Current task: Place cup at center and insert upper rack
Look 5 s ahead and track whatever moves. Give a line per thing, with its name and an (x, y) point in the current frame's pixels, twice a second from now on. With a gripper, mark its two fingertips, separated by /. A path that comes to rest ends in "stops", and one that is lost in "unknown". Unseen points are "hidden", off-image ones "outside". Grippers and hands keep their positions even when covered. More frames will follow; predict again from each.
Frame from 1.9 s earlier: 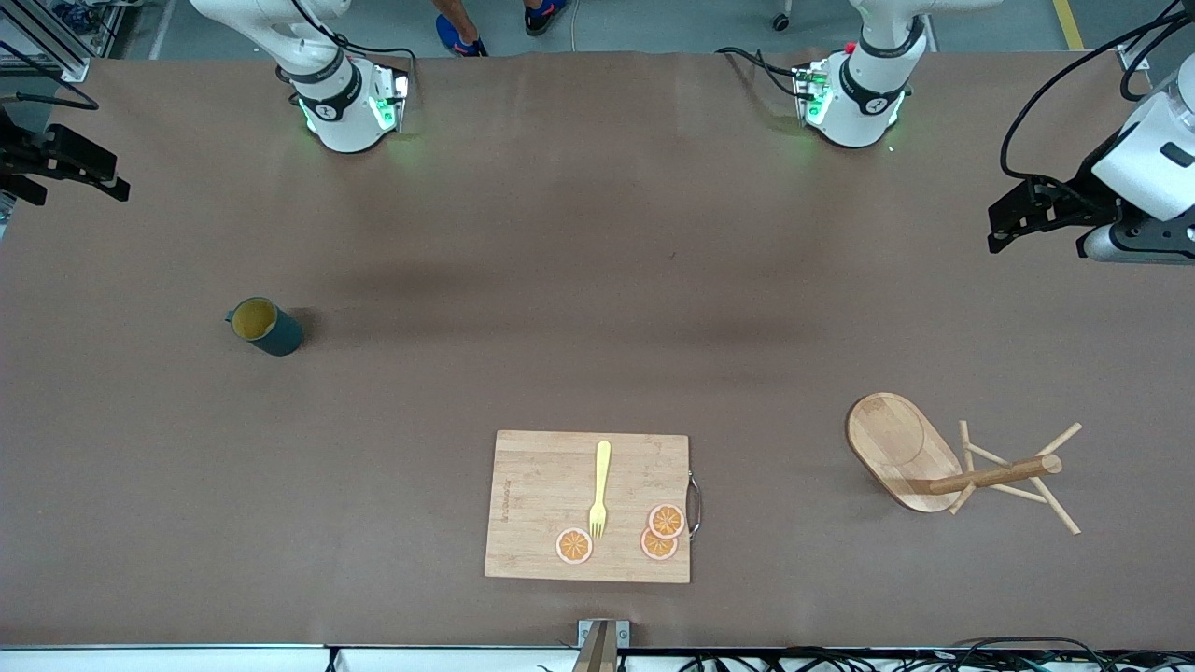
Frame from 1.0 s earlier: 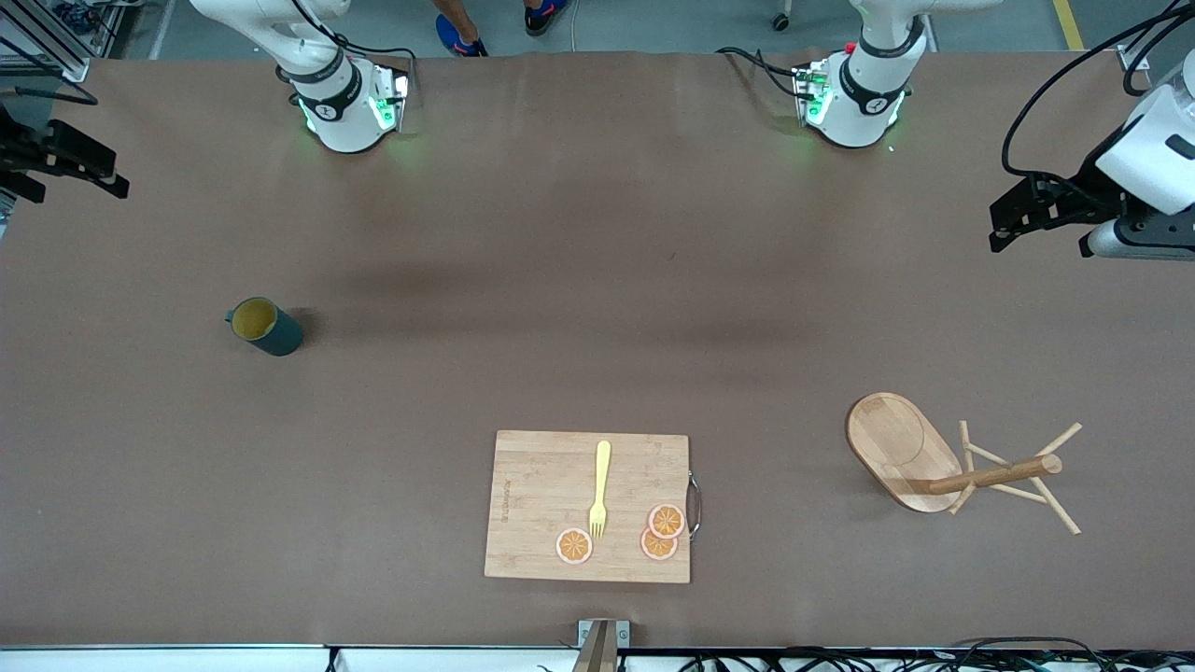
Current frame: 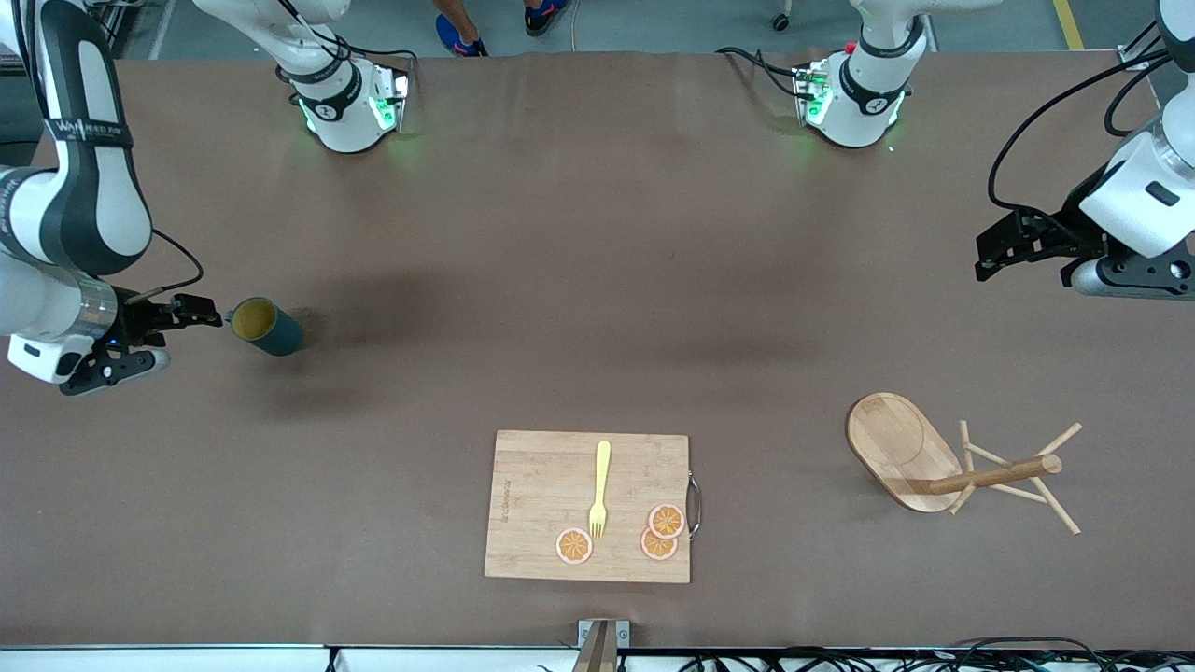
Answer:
dark teal cup: (265, 327) (265, 327) (265, 327) (266, 327) (274, 324) (298, 323) (375, 313) (484, 296) (582, 282) (622, 278) (639, 278)
robot's right gripper: (163, 339)/(216, 320) (192, 344)/(238, 318) (206, 348)/(247, 318) (233, 348)/(268, 320) (247, 339)/(260, 328) (264, 333)/(265, 332) (335, 332)/(336, 330) (462, 306)/(464, 305) (557, 287)/(559, 286) (608, 282)/(610, 281) (617, 284)/(619, 283)

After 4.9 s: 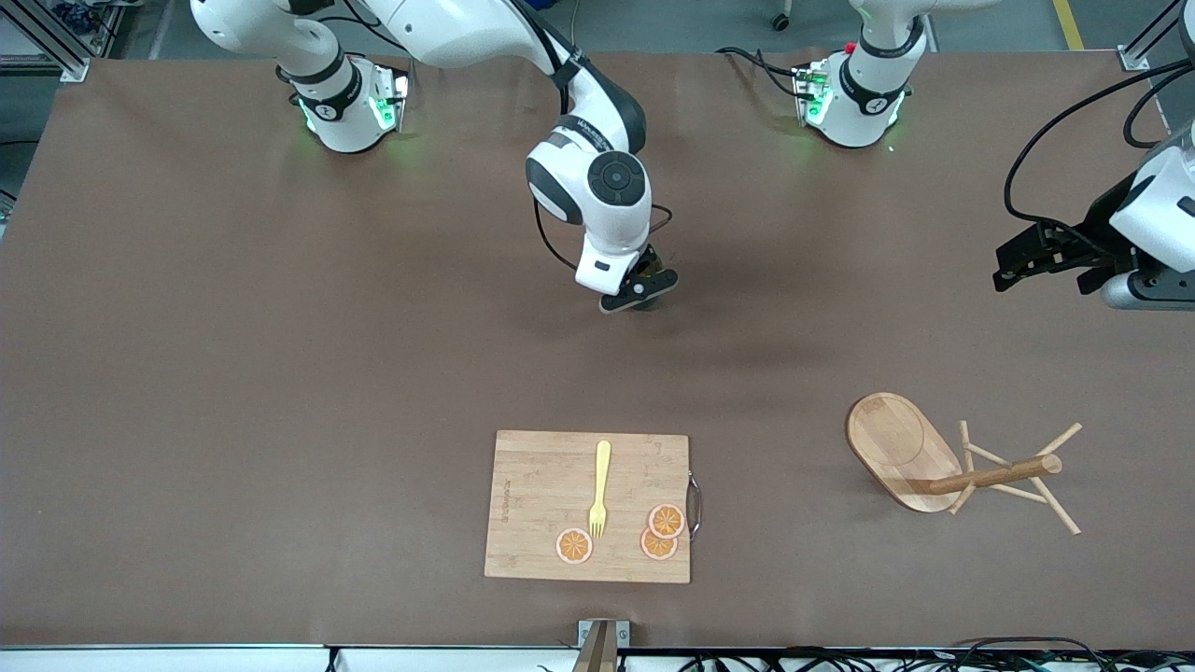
robot's left gripper: (1000, 285)/(1078, 287) (984, 282)/(1061, 287) (923, 274)/(999, 284) (853, 290)/(924, 301) (807, 292)/(877, 301) (729, 286)/(797, 281) (643, 278)/(701, 260) (595, 272)/(636, 241) (578, 250)/(613, 216) (594, 255)/(623, 223) (605, 265)/(629, 238)
robot's right gripper: (617, 284)/(619, 283) (620, 281)/(622, 280) (613, 288)/(632, 281) (599, 289)/(646, 273) (487, 305)/(544, 300) (267, 339)/(328, 335) (140, 331)/(209, 330) (83, 307)/(157, 306) (76, 298)/(152, 297) (78, 292)/(154, 290) (69, 289)/(146, 288)

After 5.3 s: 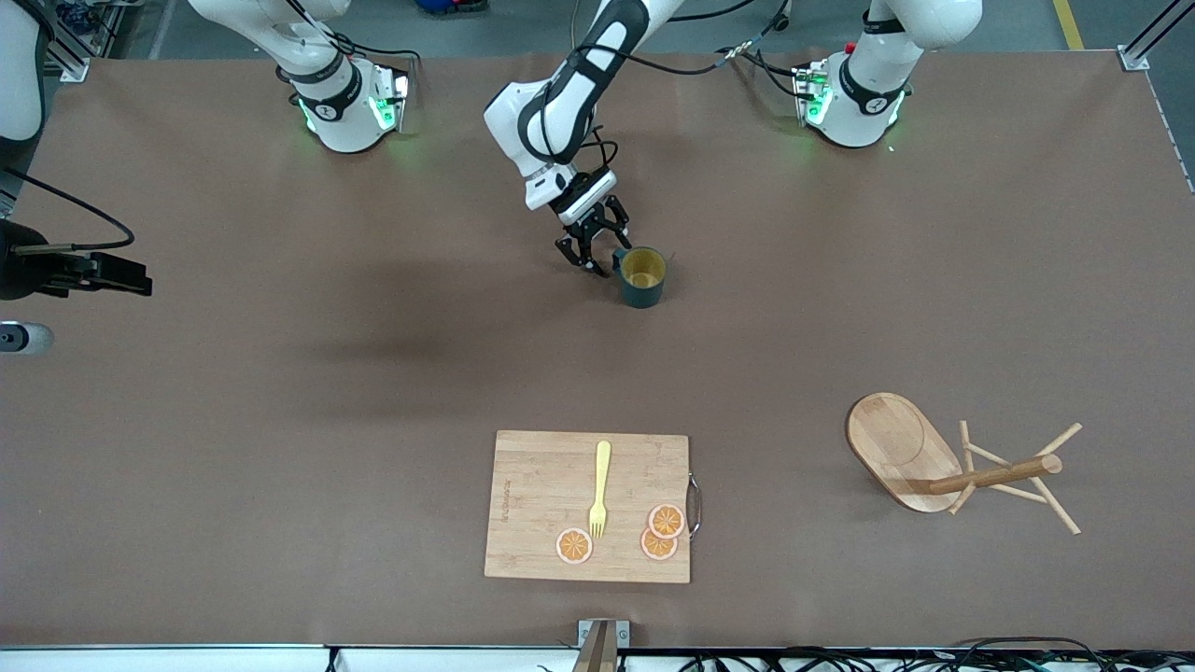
dark teal cup: (640, 276) (641, 277) (646, 286) (652, 296) (657, 306) (740, 340) (815, 371) (869, 391) (924, 412) (953, 425) (967, 436)
robot's left gripper: (602, 272)/(627, 247) (605, 283)/(628, 262) (615, 281)/(625, 271) (607, 286)/(614, 280) (617, 301)/(624, 292) (705, 329)/(711, 318) (817, 369)/(818, 355) (909, 402)/(907, 388) (946, 408)/(944, 396) (967, 414)/(964, 402) (989, 430)/(984, 418)
robot's right gripper: (69, 289)/(146, 287) (71, 288)/(147, 287) (52, 277)/(131, 275) (44, 239)/(124, 237) (54, 224)/(131, 222) (28, 191)/(109, 189) (35, 191)/(114, 189) (39, 191)/(118, 189) (43, 192)/(121, 189) (39, 191)/(117, 187) (26, 191)/(108, 187)

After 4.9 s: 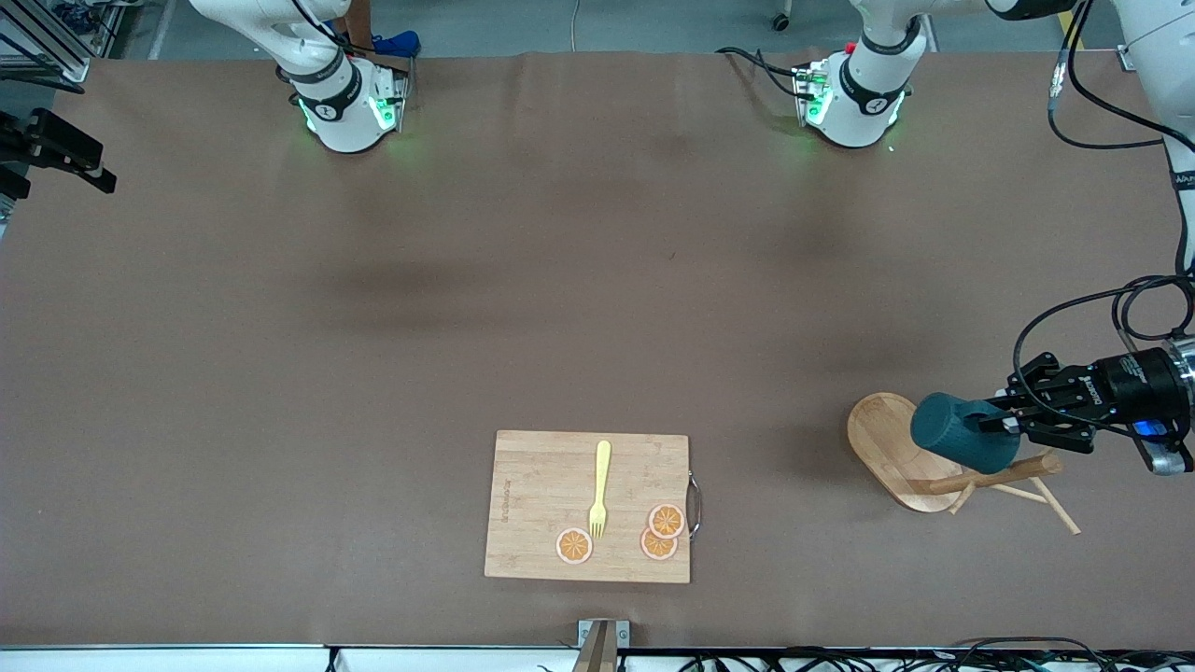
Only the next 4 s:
dark teal cup: (965, 431) (970, 446) stops
robot's left gripper: (981, 424)/(977, 412) (992, 441)/(986, 428) (986, 445)/(980, 433) (987, 456)/(968, 413) (962, 395)/(961, 349) (943, 302)/(1000, 276) (1028, 245)/(1108, 240) (1043, 211)/(1127, 208) (1017, 202)/(1099, 200)

